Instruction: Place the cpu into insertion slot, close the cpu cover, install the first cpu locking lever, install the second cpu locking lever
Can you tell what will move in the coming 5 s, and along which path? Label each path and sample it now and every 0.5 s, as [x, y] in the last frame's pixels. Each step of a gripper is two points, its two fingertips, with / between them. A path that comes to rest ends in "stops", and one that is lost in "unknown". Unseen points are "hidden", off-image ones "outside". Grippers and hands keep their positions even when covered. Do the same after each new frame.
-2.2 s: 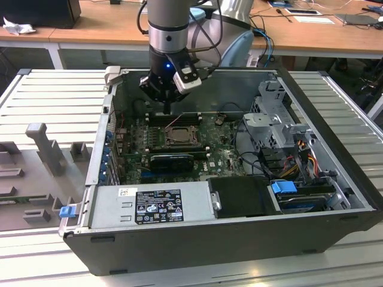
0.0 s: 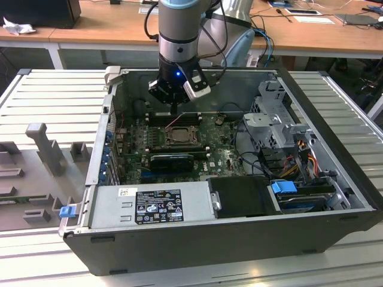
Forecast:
first metal CPU locking lever: [174, 121] [175, 121] [176, 121] [177, 122] [178, 123] [178, 124] [179, 125] stops
gripper: [173, 113]/[173, 113] [177, 115]/[177, 115] [178, 116]/[178, 116] [180, 118]/[180, 118] [181, 119]/[181, 119] [184, 120]/[184, 120] [185, 122]/[185, 122] [185, 123]/[185, 123] stops

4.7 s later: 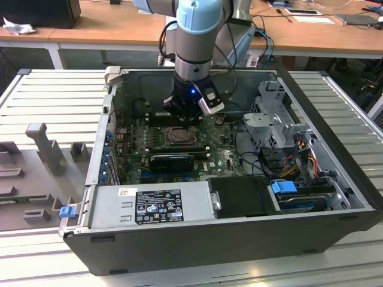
gripper: [186, 126]/[185, 126] [186, 126]/[186, 126] [186, 122]/[186, 122] [186, 123]/[186, 123] [186, 124]/[186, 124] [187, 125]/[186, 125] [187, 127]/[187, 127] [187, 125]/[187, 125] [188, 125]/[188, 125] [189, 132]/[189, 132] [190, 138]/[189, 138]

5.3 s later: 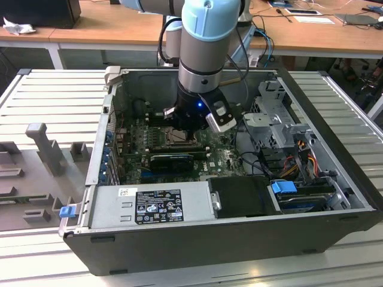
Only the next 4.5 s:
second metal CPU locking lever: [181, 138] [181, 138] [181, 139] [180, 141] [180, 143] stops
gripper: [190, 139]/[189, 139] [188, 139]/[187, 139] [186, 141]/[186, 141] [179, 142]/[179, 142] [173, 142]/[173, 142] [168, 144]/[168, 144] [166, 148]/[166, 148] [166, 148]/[165, 148] [165, 147]/[165, 147] [165, 142]/[165, 142]

